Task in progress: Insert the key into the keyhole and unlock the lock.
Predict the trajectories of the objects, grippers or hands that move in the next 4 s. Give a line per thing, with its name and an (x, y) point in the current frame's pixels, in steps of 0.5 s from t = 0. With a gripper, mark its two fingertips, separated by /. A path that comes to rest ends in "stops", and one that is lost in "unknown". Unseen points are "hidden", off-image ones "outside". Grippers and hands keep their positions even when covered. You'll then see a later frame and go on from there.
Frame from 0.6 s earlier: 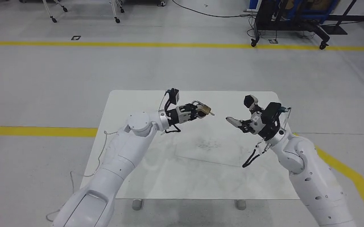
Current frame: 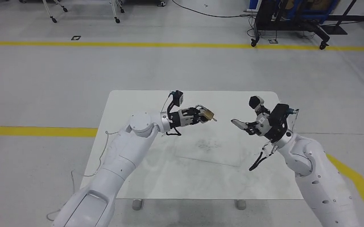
brass padlock with key: (206, 113) (205, 113) (204, 112) (205, 113) (206, 114) (208, 112) (210, 108) (210, 125) (210, 141)
robot's left gripper: (210, 112)/(210, 112) (210, 115)/(210, 115) (208, 112)/(208, 112) (209, 113)/(209, 112) (210, 115)/(210, 114) (210, 115)/(210, 115) (210, 117)/(211, 114) (199, 114)/(200, 96) (193, 110)/(191, 91)
robot's right gripper: (231, 122)/(252, 97) (216, 138)/(229, 106) (209, 139)/(220, 105) (204, 136)/(217, 103) (203, 128)/(214, 104) (207, 114)/(208, 114) (210, 110)/(210, 110) (220, 123)/(220, 123) (212, 145)/(212, 144)

